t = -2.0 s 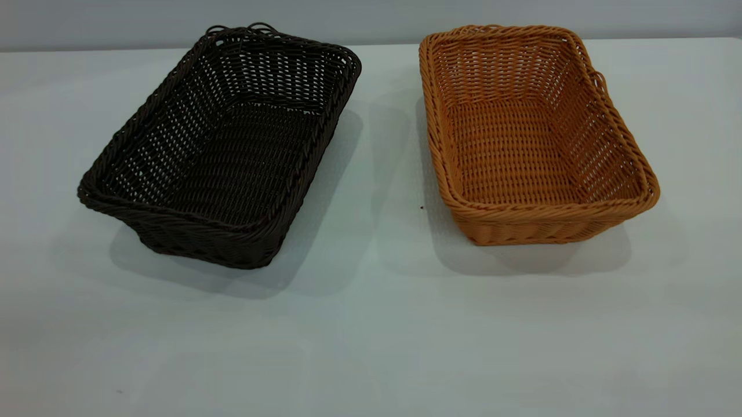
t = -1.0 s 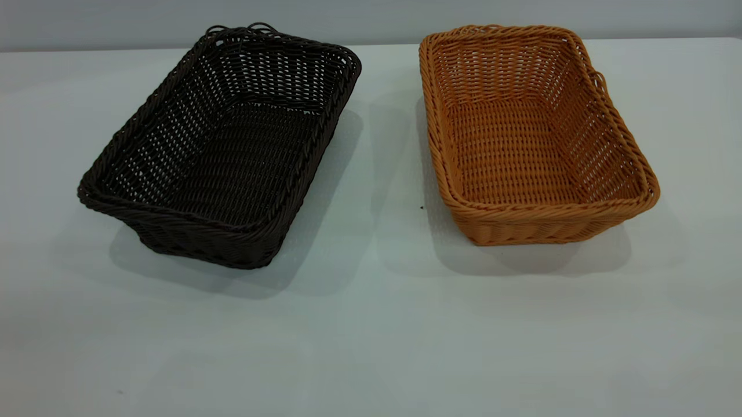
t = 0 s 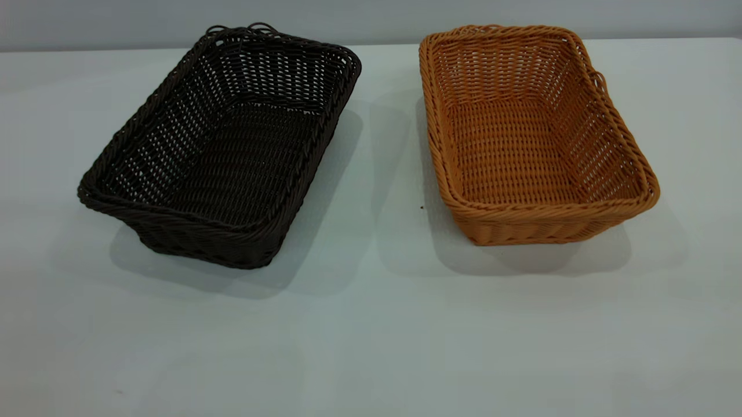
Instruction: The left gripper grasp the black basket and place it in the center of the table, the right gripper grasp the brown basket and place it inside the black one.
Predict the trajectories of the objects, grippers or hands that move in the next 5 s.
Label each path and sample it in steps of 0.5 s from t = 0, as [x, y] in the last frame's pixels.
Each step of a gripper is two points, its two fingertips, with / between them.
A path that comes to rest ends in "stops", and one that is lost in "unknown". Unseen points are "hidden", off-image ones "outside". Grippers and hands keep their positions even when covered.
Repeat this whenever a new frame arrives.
black wicker basket: [225, 146] [225, 146] [225, 146] [224, 143] [220, 130] [216, 116] [215, 108] [213, 109] [209, 113] [229, 132] [348, 176]
brown wicker basket: [529, 137] [529, 137] [529, 137] [529, 137] [529, 137] [529, 137] [529, 137] [525, 133] [530, 97] [648, 4] [663, 3]
robot's left gripper: outside outside [12, 1]/[59, 4] [132, 92]/[168, 100] [181, 138]/[194, 140] [181, 102]/[187, 103] [178, 68]/[184, 71] [178, 63]/[183, 66] [178, 62]/[183, 65] [213, 67]/[216, 72] [371, 112]/[371, 119]
robot's right gripper: outside outside outside outside outside [625, 111]/[681, 164] [552, 178]/[578, 234] [520, 200]/[533, 240] [552, 197]/[555, 203] [691, 39]/[691, 45] [714, 8]/[715, 15]

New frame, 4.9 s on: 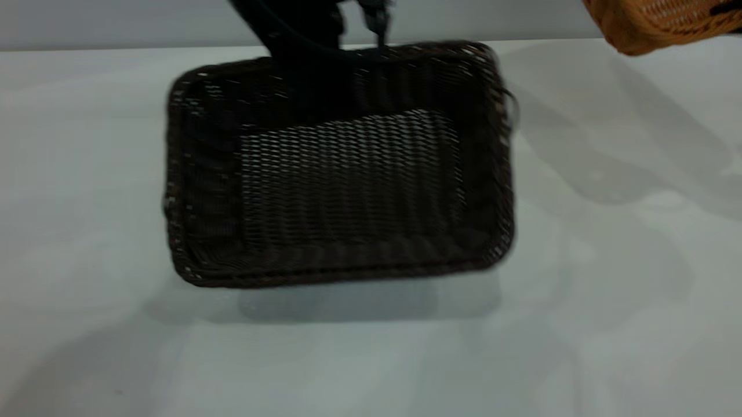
black wicker basket: [341, 167] [372, 204] [372, 196] [371, 197] [370, 198] stops
brown wicker basket: [664, 2] [658, 3] [638, 5] [544, 47] [438, 109] [346, 149] [351, 176] [359, 173] [366, 170] [372, 168] [372, 168]
robot's left gripper: [346, 98]/[346, 104] [397, 132]/[396, 140] [403, 80]/[410, 119] outside outside outside outside outside outside outside outside
robot's right gripper: [712, 15]/[713, 22] [712, 18]/[713, 25] [711, 44]/[713, 51] [667, 85]/[670, 91] [578, 139]/[584, 143] [501, 180]/[507, 183] [506, 181]/[511, 184] [511, 170]/[517, 172] [496, 162]/[534, 177] outside/[586, 4] outside

